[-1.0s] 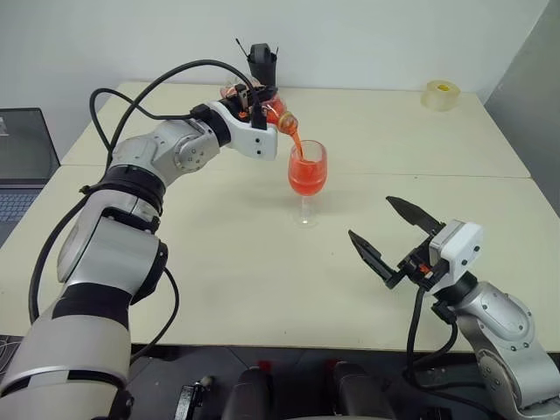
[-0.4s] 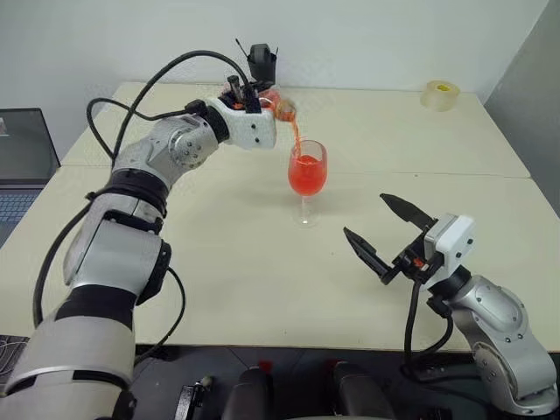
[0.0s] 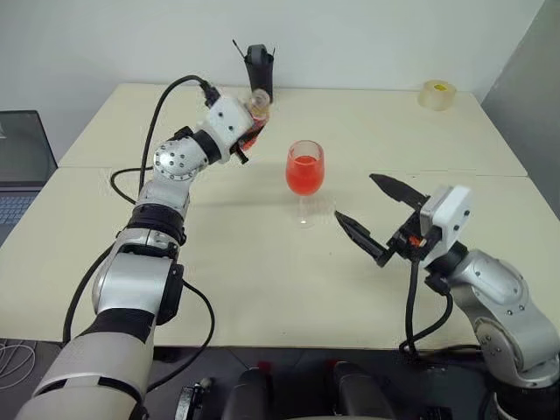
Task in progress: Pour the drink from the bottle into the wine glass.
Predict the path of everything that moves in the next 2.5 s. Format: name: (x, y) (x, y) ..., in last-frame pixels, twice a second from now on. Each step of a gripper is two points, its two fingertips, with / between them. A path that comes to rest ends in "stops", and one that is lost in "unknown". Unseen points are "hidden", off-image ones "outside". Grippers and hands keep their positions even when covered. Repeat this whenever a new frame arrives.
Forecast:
clear plastic bottle of red drink: (251, 121) (194, 176) (195, 187) stops
left gripper: (240, 109)/(265, 124) (178, 165)/(208, 165) (173, 173)/(212, 176) (167, 173)/(206, 178) (146, 164)/(187, 173) (152, 149)/(185, 176)
right gripper: (334, 211)/(369, 175) (288, 220)/(312, 183) (284, 232)/(305, 194) (283, 235)/(301, 196) (282, 238)/(297, 198) (301, 237)/(314, 196)

